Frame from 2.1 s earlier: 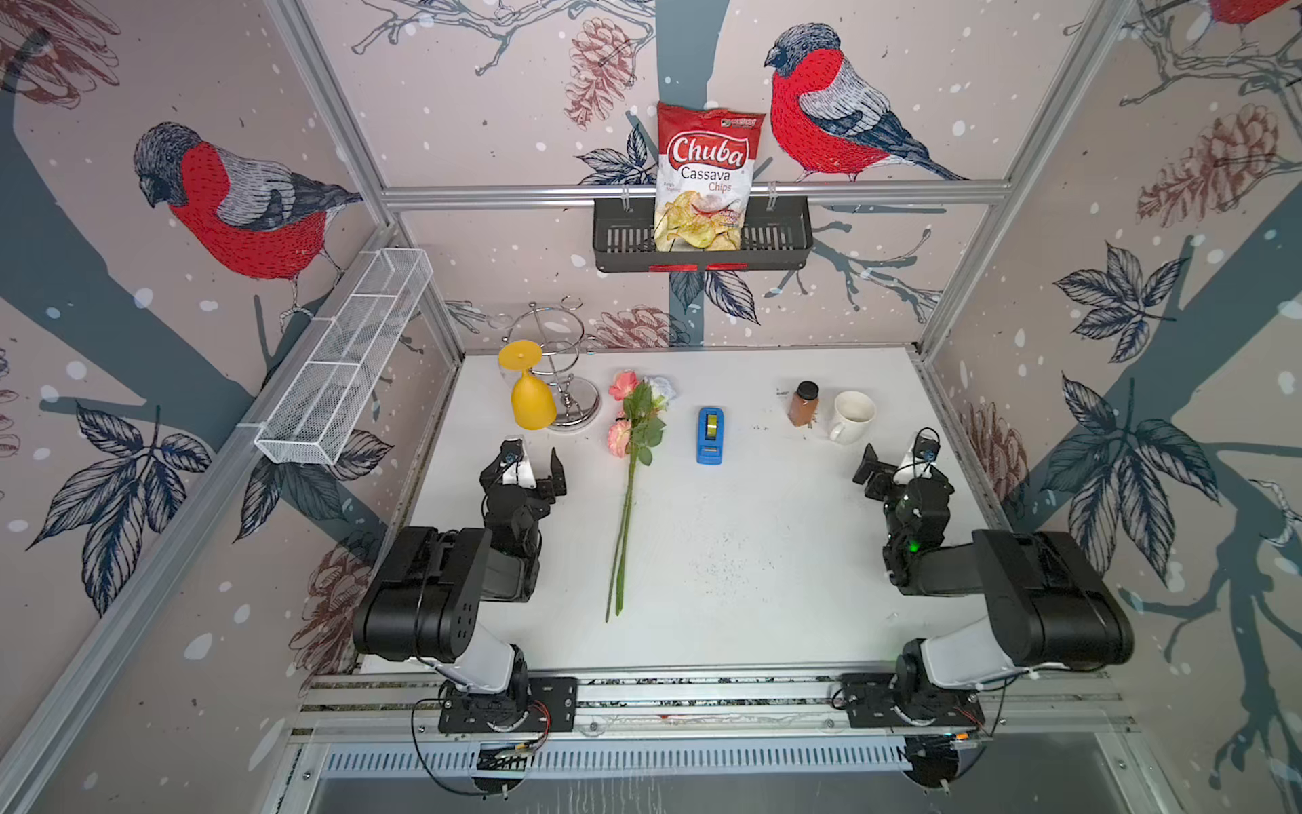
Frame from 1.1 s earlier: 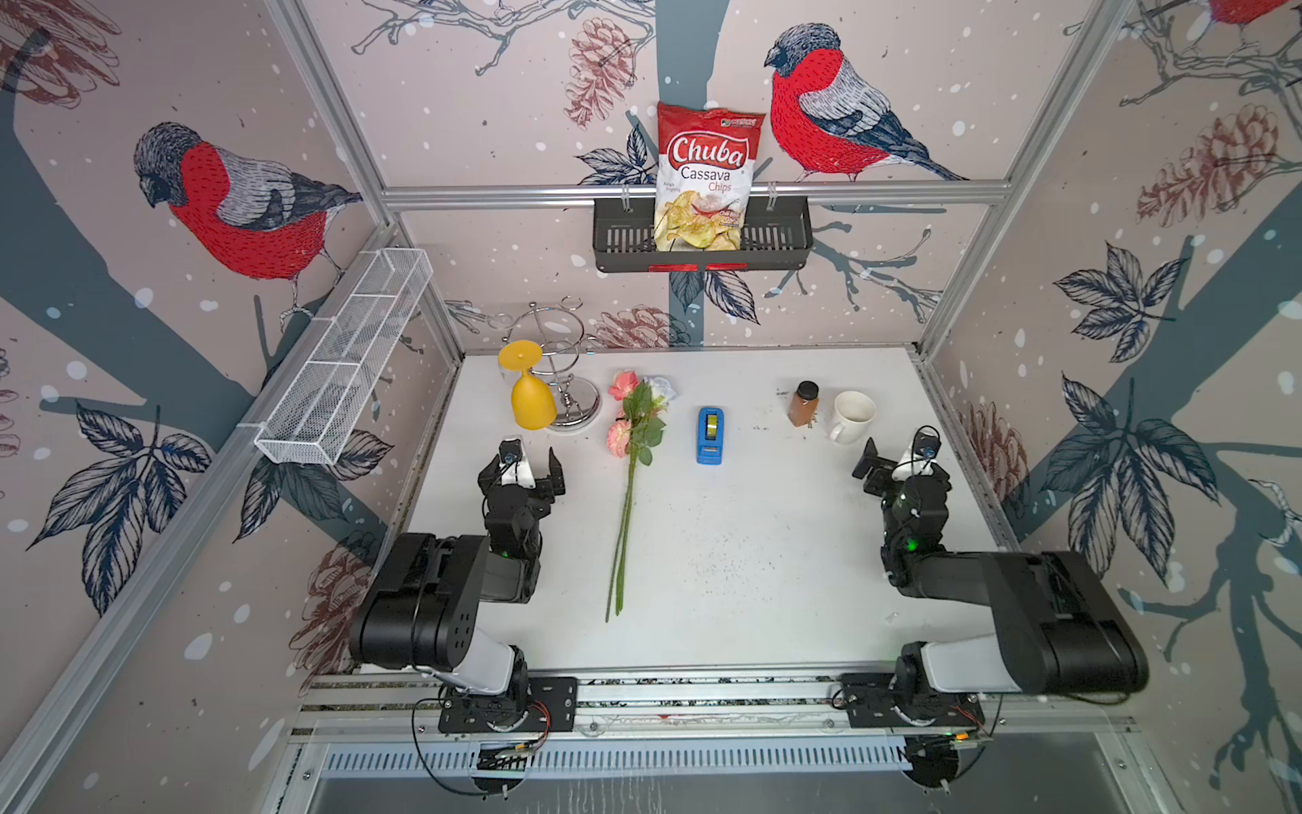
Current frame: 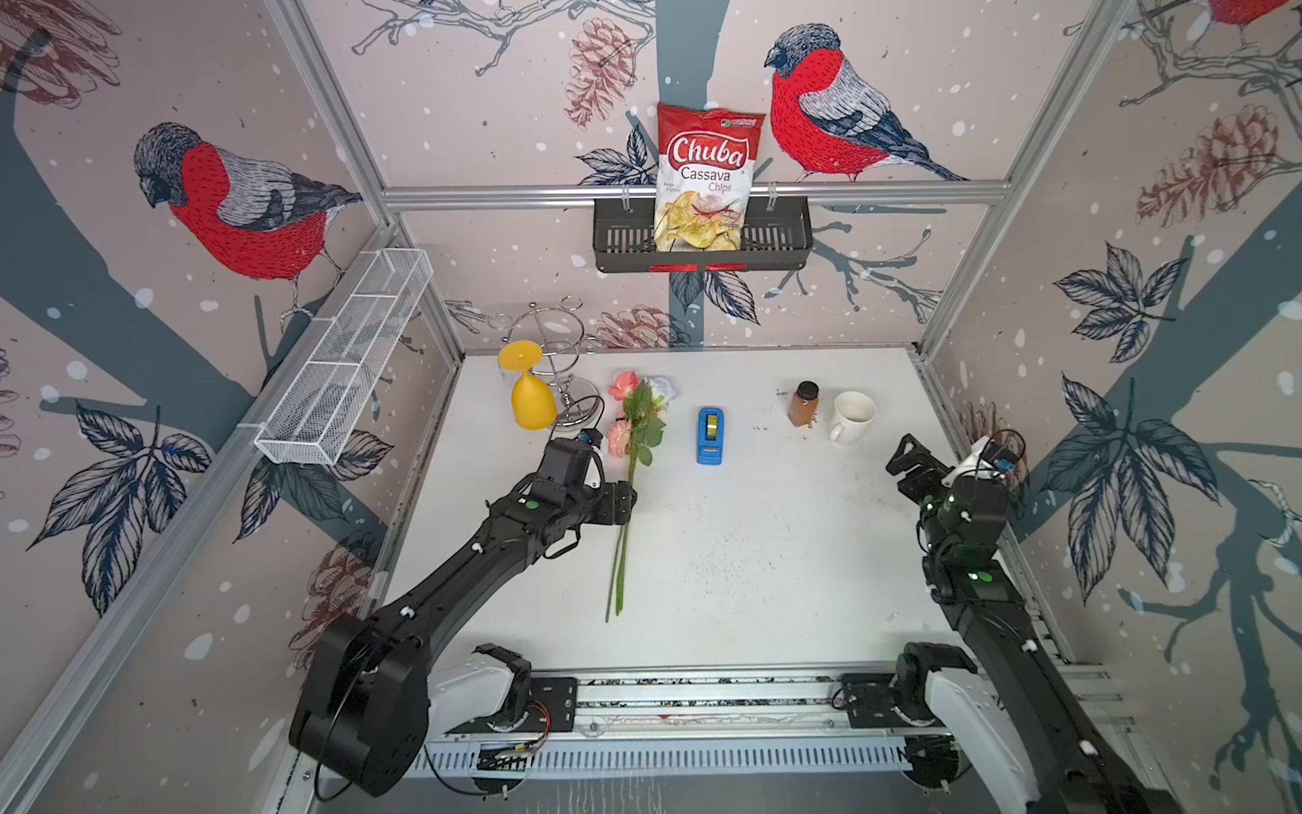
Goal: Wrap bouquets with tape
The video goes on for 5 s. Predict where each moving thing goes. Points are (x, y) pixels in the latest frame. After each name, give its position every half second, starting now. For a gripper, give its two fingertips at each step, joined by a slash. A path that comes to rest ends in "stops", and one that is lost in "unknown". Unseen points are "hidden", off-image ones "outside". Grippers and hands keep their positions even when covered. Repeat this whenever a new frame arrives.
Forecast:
bouquet of roses: (633, 460) (633, 460) (633, 453) (660, 446) (727, 453) (754, 468) (761, 478) stops
robot's left gripper: (595, 493)/(634, 495) (617, 484)/(641, 488) (625, 488)/(630, 489) (619, 446)/(622, 447) (661, 468)/(663, 471) (699, 469)/(699, 472) (714, 475)/(713, 477) (715, 460)/(715, 484) (657, 437)/(677, 486) (628, 445)/(658, 479) (635, 452)/(663, 490)
robot's right gripper: (908, 437)/(950, 468) (909, 442)/(950, 472) (901, 443)/(942, 472) (900, 440)/(941, 466) (932, 401)/(970, 430) (942, 402)/(983, 432) (930, 407)/(972, 436) (918, 409)/(959, 437) (799, 417)/(829, 428) (718, 423)/(733, 431) (710, 434)/(720, 440)

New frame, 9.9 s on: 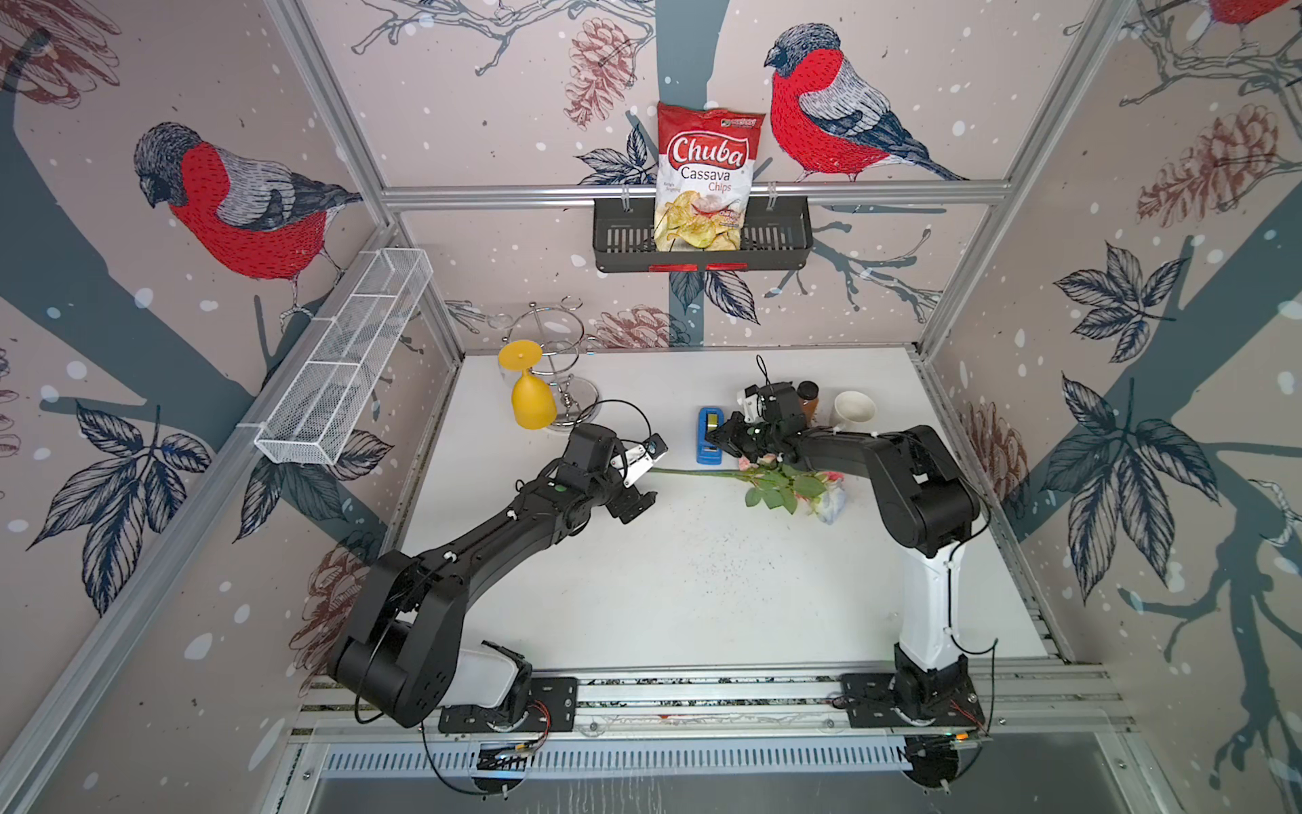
robot's left gripper: (629, 455)/(654, 493) (629, 455)/(654, 494) (630, 456)/(654, 495) (654, 453)/(664, 485) (671, 451)/(673, 480) (677, 462)/(678, 481) (678, 471)/(678, 473) stops
robot's right gripper: (705, 437)/(706, 438) (703, 432)/(703, 433) (700, 439)/(701, 440) (703, 449)/(703, 450) (706, 450)/(707, 451) (709, 450)/(709, 450) (709, 452)/(710, 452) (706, 461)/(706, 461) (709, 474)/(709, 474) (713, 478)/(713, 478) (711, 481)/(724, 486)

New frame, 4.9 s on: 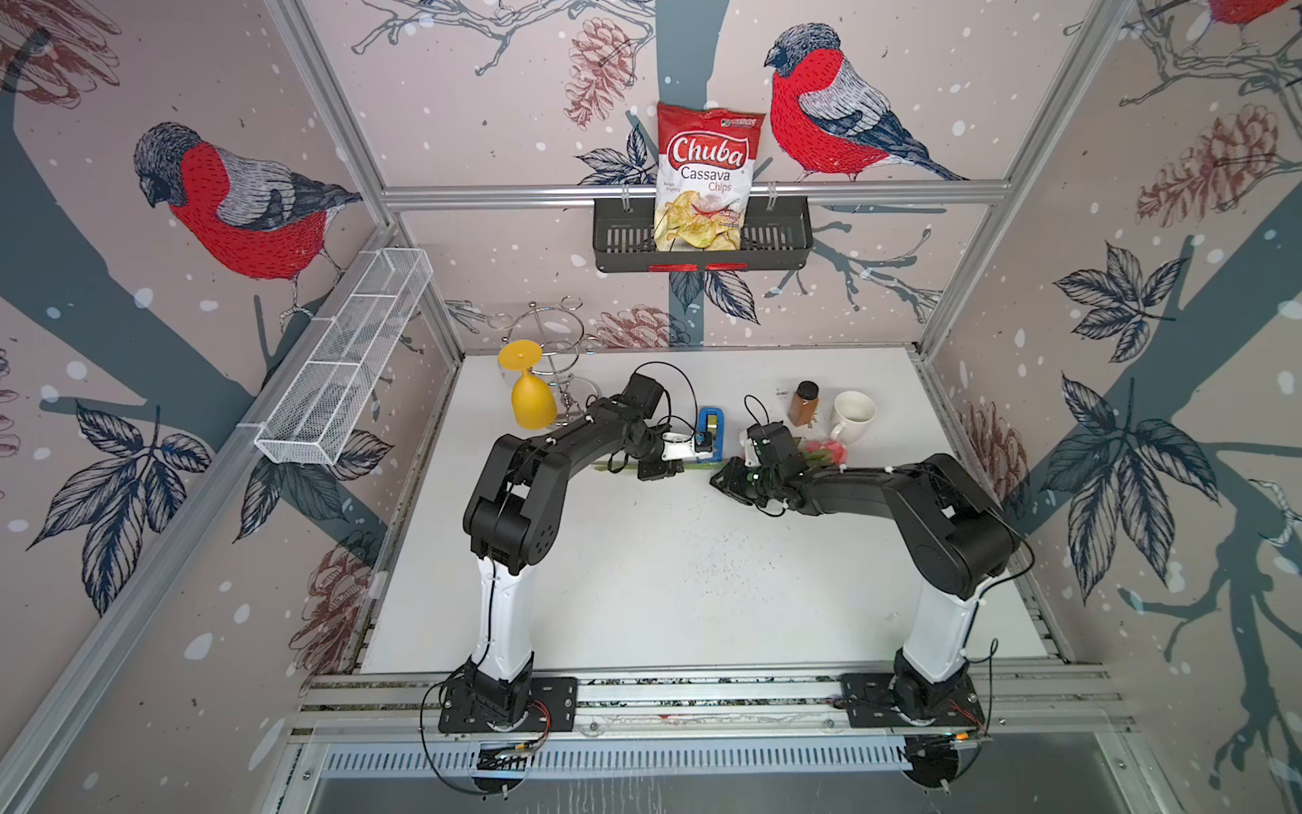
robot's right gripper: (711, 481)/(719, 485) (718, 481)/(742, 482) (719, 504)/(731, 488) (722, 481)/(725, 472) (710, 476)/(713, 465) (707, 478)/(710, 466) (710, 476)/(711, 465) (710, 471)/(710, 467) (711, 479)/(711, 476) (711, 475)/(711, 472) (717, 485)/(727, 451)

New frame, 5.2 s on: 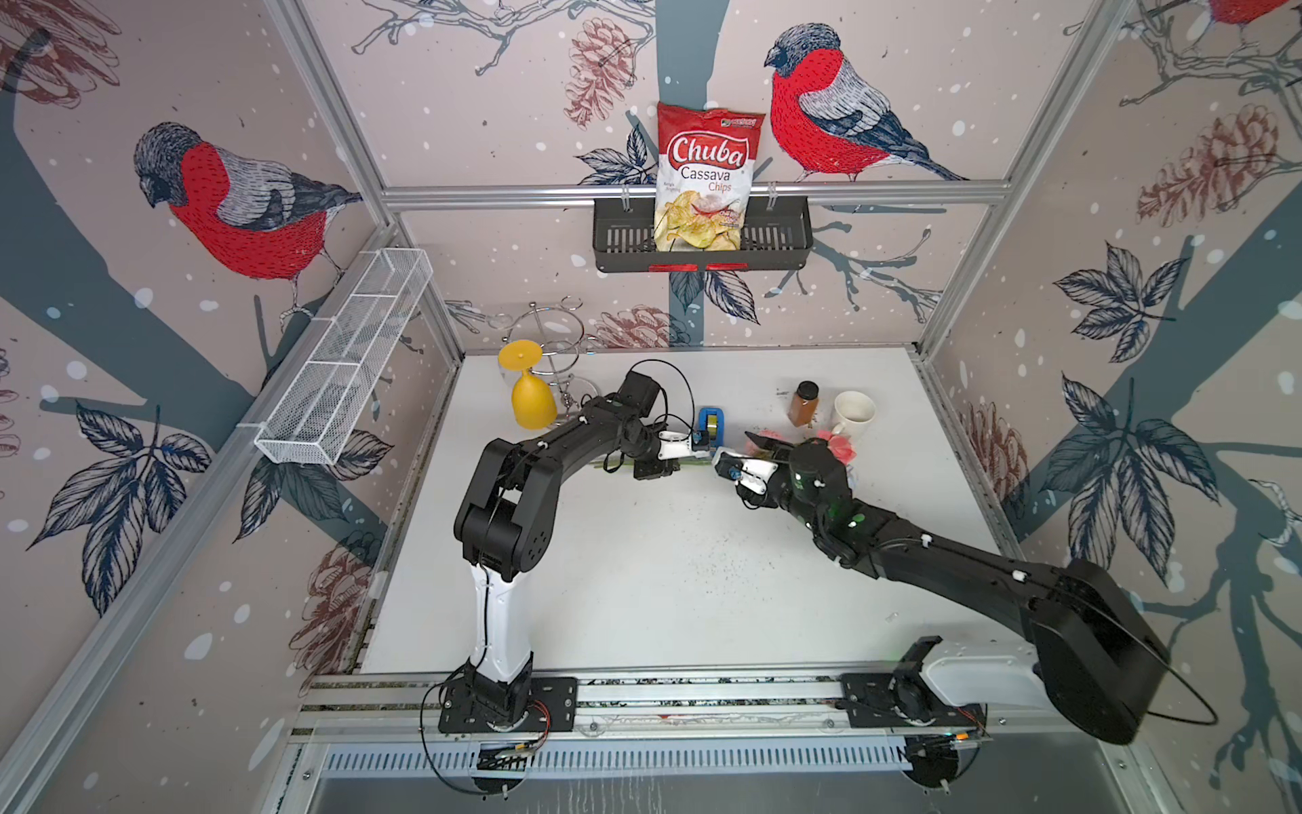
robot's right gripper: (732, 464)/(746, 435) (725, 448)/(736, 425) (708, 461)/(714, 440) (703, 464)/(707, 446) (704, 455)/(708, 437) (698, 472)/(701, 455) (701, 464)/(702, 461) (704, 455)/(704, 451) (704, 461)/(705, 458) (711, 465)/(711, 461) (713, 468)/(713, 464)

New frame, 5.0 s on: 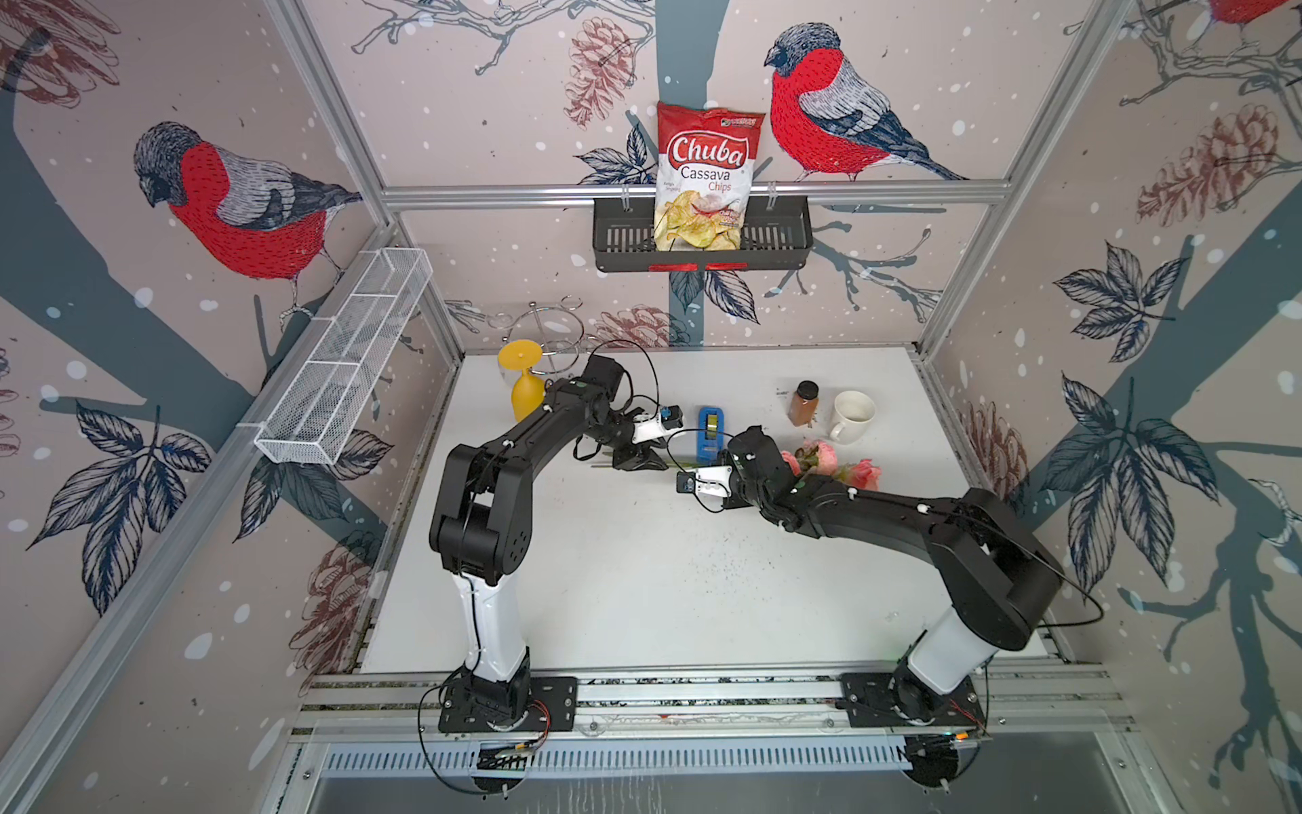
robot's right gripper: (713, 468)/(713, 464) (715, 467)/(715, 463) (716, 461)/(716, 458) (712, 465)/(712, 461) (710, 464)/(710, 460) (717, 455)/(730, 424) (727, 445)/(737, 425) (706, 463)/(711, 444) (704, 469)/(707, 459) stops

